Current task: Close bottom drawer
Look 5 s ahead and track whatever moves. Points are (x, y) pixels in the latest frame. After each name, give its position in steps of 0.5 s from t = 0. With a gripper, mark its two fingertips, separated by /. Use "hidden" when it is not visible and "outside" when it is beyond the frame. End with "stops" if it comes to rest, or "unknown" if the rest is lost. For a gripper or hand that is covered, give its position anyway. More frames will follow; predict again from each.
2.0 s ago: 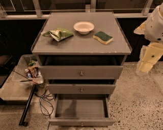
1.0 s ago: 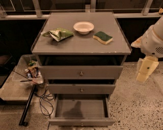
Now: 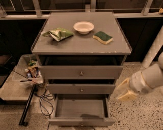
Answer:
robot gripper with yellow fingers: (116, 88)/(117, 99) (108, 101)/(109, 103) (107, 102)/(108, 104) (97, 108)/(98, 110) (92, 112)/(93, 114) (92, 112)/(93, 114) (99, 107)/(99, 108) (98, 108)/(99, 110) (99, 112)/(99, 114) (99, 116)/(100, 118) (100, 121)/(101, 122)

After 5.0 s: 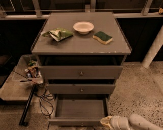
gray wooden drawer with knob: (82, 110) (82, 110) (82, 110) (82, 110) (82, 110) (82, 110) (82, 110) (82, 108) (82, 102) (82, 101) (82, 100)
robot gripper with yellow fingers: (100, 121)/(101, 122) (99, 123)/(100, 124) (98, 123)/(99, 125) (96, 124)/(97, 126) (95, 125)/(96, 127) (95, 125)/(95, 127) (95, 125)/(95, 127) (96, 120)/(93, 129) (96, 112)/(90, 127) (92, 111)/(89, 119) (88, 111)/(88, 112)

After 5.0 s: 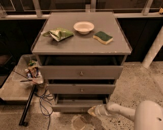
gray wooden drawer with knob: (82, 100) (82, 99) (82, 97) (82, 96) (82, 96) (82, 96) (82, 96) (82, 96) (82, 96) (82, 95) (82, 94)
robot gripper with yellow fingers: (88, 111)/(88, 112) (89, 107)/(86, 118) (91, 105)/(86, 120) (92, 105)/(86, 122) (90, 112)/(84, 127) (89, 111)/(84, 126) (88, 109)/(84, 125) (87, 106)/(83, 122) (86, 106)/(82, 122) (87, 103)/(82, 117) (88, 100)/(84, 113)

